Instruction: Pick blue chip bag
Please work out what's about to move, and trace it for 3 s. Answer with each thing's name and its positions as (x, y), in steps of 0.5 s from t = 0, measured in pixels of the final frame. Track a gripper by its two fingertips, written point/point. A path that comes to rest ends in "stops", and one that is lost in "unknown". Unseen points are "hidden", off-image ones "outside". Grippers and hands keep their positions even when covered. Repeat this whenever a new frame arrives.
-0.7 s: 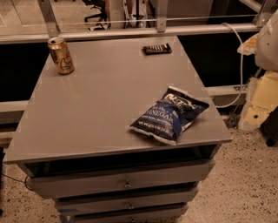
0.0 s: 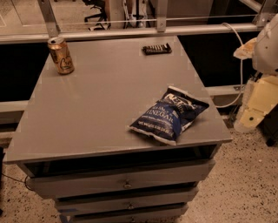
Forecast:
blue chip bag: (169, 115) (169, 115) (169, 115) (168, 115) (166, 114) (164, 113) (163, 111)
robot gripper: (239, 130)/(234, 55) (211, 133)/(210, 66) (182, 135)/(186, 76) (171, 139)/(177, 89) (163, 133)/(169, 102) (162, 125)/(166, 103) (163, 113)/(166, 101)

